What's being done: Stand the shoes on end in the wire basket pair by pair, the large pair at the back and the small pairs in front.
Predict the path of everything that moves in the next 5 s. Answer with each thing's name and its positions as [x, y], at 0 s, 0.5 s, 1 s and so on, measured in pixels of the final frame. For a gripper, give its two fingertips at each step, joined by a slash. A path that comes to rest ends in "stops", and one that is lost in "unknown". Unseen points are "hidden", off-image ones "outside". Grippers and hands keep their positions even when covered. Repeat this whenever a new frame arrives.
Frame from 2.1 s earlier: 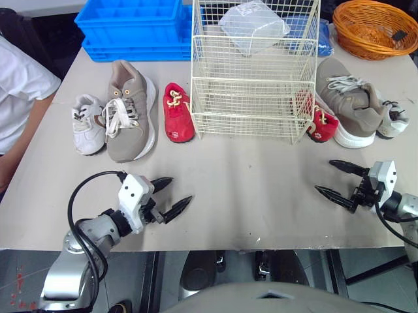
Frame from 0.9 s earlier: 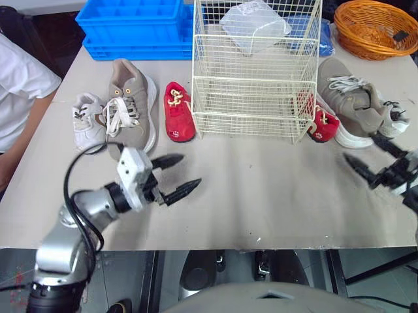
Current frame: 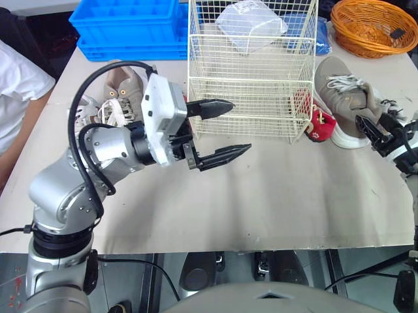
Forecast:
large taupe sneaker: [349, 103] [355, 94] [354, 59] [304, 71] [243, 153] [232, 175] [241, 151] [259, 102] [272, 62] [278, 52] [294, 11]
left gripper: [235, 105]/[252, 145] [242, 103]/[257, 144] [240, 93]/[254, 135] [238, 80]/[247, 129] [238, 105]/[238, 155] [226, 144]/[225, 170] [226, 133]/[228, 145] [236, 93]/[241, 101] [247, 51]/[254, 57] [247, 50]/[255, 60] [232, 40]/[253, 69]
right gripper: [379, 113]/[356, 115] [381, 109]/[371, 110] [388, 75]/[382, 77] [353, 75]/[352, 82] [297, 141]/[306, 154] [284, 153]/[295, 166] [308, 120]/[307, 150] [339, 66]/[319, 111] [311, 46]/[291, 58] [299, 40]/[292, 43] outside

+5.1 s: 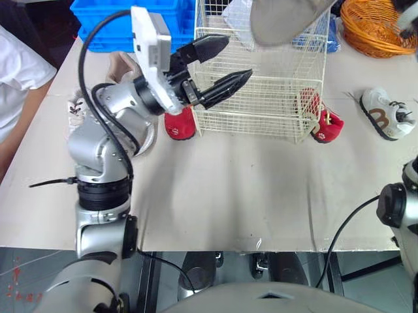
large taupe sneaker: [297, 3] [295, 12] [295, 22] [296, 33] [294, 36] stops
large taupe sneaker: [130, 110] [130, 110] [130, 110] [130, 110] [130, 110] [130, 110] [128, 110] [117, 105] [99, 60] hidden hidden
left gripper: [229, 38]/[253, 70] [219, 46]/[242, 77] [211, 53]/[234, 82] [204, 52]/[227, 80] [153, 54]/[180, 70] [105, 74]/[127, 71] [120, 101]/[125, 95] [109, 96]/[110, 93] [77, 47]/[79, 41] outside outside
right gripper: outside outside [329, 3]/[324, 3] [349, 8]/[329, 8] [346, 31]/[315, 46] [289, 81]/[269, 117] [285, 87]/[265, 124] [285, 89]/[265, 126] [281, 82]/[263, 120] [298, 56]/[276, 93] [327, 34]/[295, 67]

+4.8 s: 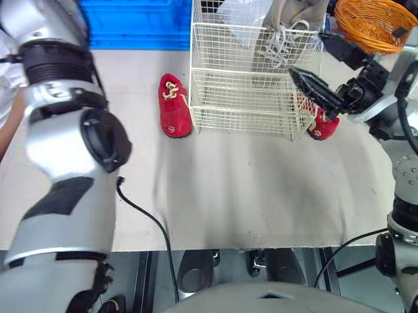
large taupe sneaker: hidden [229, 10] [229, 18] [231, 27] stops
small red shoe: [316, 117] [316, 117] [316, 117] [316, 117] [316, 117] [328, 108] [348, 93] [368, 78] [312, 92] [263, 137] [253, 146]
left gripper: outside outside [208, 0]/[213, 0] [203, 0]/[224, 3] [194, 0]/[230, 6] [201, 21]/[234, 34] [218, 57]/[240, 79] [236, 93]/[246, 124] [226, 95]/[232, 129] [227, 115]/[226, 148] [231, 128]/[230, 152]
right gripper: [318, 34]/[289, 68] [341, 33]/[305, 64] [352, 36]/[313, 64] [354, 38]/[315, 65] [361, 68]/[325, 88] [370, 90]/[342, 102] [379, 93]/[360, 101] [388, 95]/[378, 99] [351, 106]/[353, 121] [295, 133]/[299, 140] [285, 129]/[287, 149]

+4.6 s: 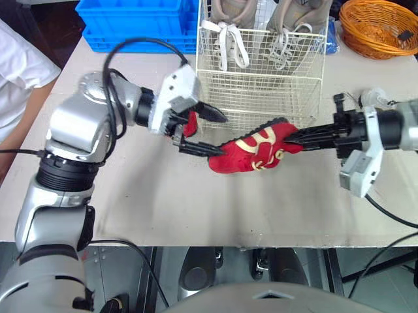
small red shoe: [255, 147] [253, 146] [254, 139] [266, 116] [272, 101] [304, 43] [310, 44] [299, 63] [295, 71] stops
left gripper: [228, 120]/[225, 153] [231, 130]/[231, 151] [236, 134]/[239, 146] [246, 116]/[249, 128] [243, 108]/[249, 121] [230, 75]/[246, 101] [221, 58]/[241, 86] [214, 50]/[238, 78] [190, 57]/[214, 77] [154, 74]/[177, 80] [163, 92]/[172, 91]
right gripper: [283, 139]/[287, 143] [285, 126]/[287, 151] [288, 116]/[285, 152] [293, 112]/[277, 128] [295, 94]/[291, 97] [336, 28]/[330, 30] [335, 33]/[329, 37] [327, 52]/[309, 53] [316, 73]/[292, 85] [300, 99]/[278, 131] [292, 107]/[269, 143]

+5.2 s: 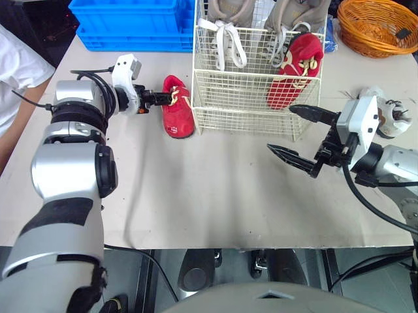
small red shoe: [178, 108] [144, 66] [110, 25] [159, 22] [201, 25] [213, 38] [223, 51] [226, 57] stops
left gripper: [171, 100]/[173, 97] [131, 58]/[133, 55] [90, 16]/[93, 13] [135, 7]/[140, 6] [175, 2]/[180, 0] [192, 25]/[199, 26] [203, 45]/[216, 52] [189, 53]/[220, 67] [201, 50]/[231, 73] [234, 67]/[253, 101] [242, 92]/[255, 127]
right gripper: [289, 108]/[266, 145] [294, 99]/[270, 135] [300, 90]/[274, 125] [316, 82]/[287, 110] [332, 76]/[298, 98] [333, 77]/[299, 98] [335, 77]/[300, 98] [349, 76]/[313, 95] [396, 89]/[360, 101] [417, 117]/[386, 124] [410, 127]/[390, 128]

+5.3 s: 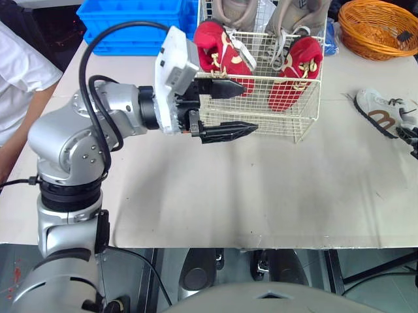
small white shoe: [385, 114] [396, 80] [306, 113] [276, 125] [251, 133] [250, 124] [250, 114] [256, 104] [258, 103] [274, 103] [293, 103]
left gripper: [246, 89]/[259, 126] [249, 90]/[261, 128] [236, 77]/[246, 113] [236, 101]/[242, 135] [236, 120]/[238, 150] [236, 119]/[239, 142] [236, 118]/[240, 133] [244, 112]/[249, 123] [247, 112]/[252, 122] [241, 103]/[250, 119] [234, 92]/[247, 116]
right gripper: [404, 126]/[396, 128] outside [353, 104]/[358, 124] [308, 111]/[313, 121] [275, 117]/[279, 122] [288, 115]/[287, 138] [301, 114]/[294, 153] [290, 103]/[277, 127] [279, 96]/[272, 103] [290, 96]/[284, 100] [307, 98]/[301, 102]

